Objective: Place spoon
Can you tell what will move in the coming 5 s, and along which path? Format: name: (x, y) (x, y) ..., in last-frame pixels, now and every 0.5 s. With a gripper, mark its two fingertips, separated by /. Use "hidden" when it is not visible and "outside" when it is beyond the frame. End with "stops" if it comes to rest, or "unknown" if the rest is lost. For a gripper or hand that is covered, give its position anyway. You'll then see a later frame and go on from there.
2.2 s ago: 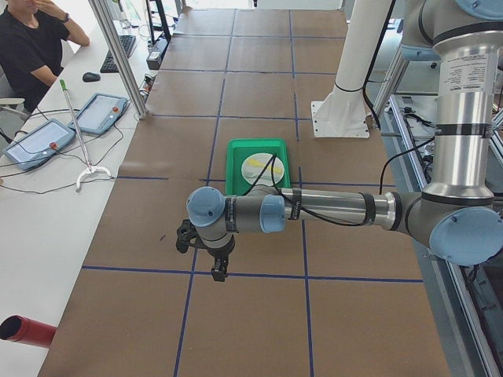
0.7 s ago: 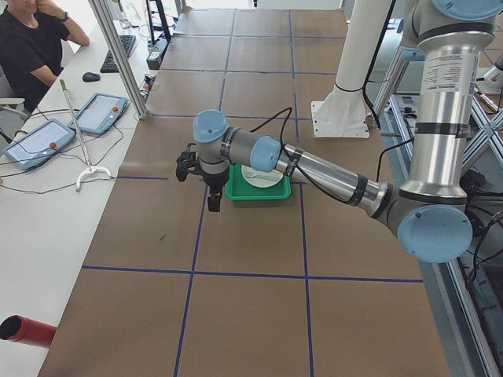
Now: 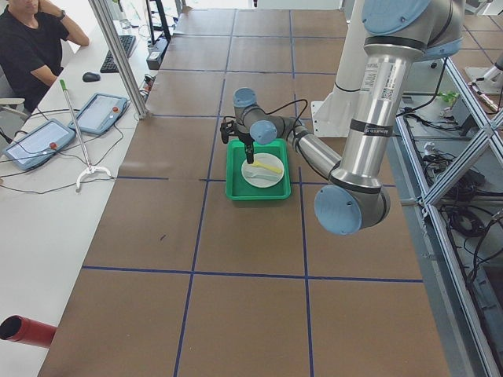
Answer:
black robot gripper: (250, 163)/(250, 161) (254, 166)/(254, 164) (258, 169)/(258, 166) (262, 171)/(262, 168) (264, 172)/(264, 168) (265, 172)/(265, 168) (266, 172)/(266, 168) stops

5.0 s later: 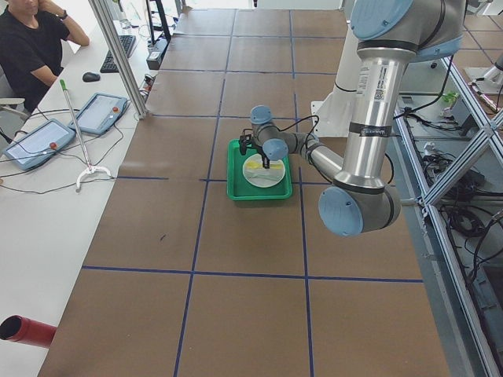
yellow plastic spoon: (263, 166) (262, 161) (262, 156) stops
black robot gripper: (266, 168)/(266, 167) (266, 163)/(266, 162) (266, 159)/(266, 157) (266, 156)/(266, 154) (265, 154)/(265, 152) (265, 153)/(265, 151) (261, 149)/(261, 147) (252, 141)/(252, 139) (243, 134)/(243, 132) (229, 165)/(230, 162) (213, 219)/(215, 216)

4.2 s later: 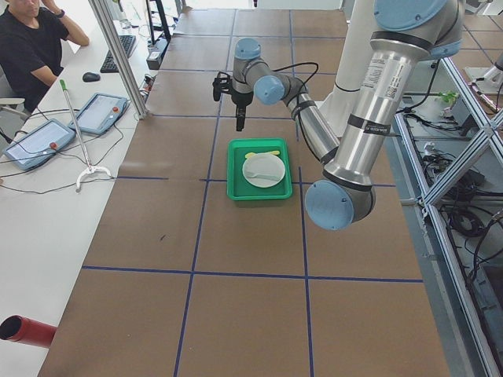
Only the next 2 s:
black robot gripper: (239, 131)/(240, 129) (223, 186)/(224, 183) (207, 240)/(209, 237) (206, 275)/(208, 271) (215, 284)/(216, 280)

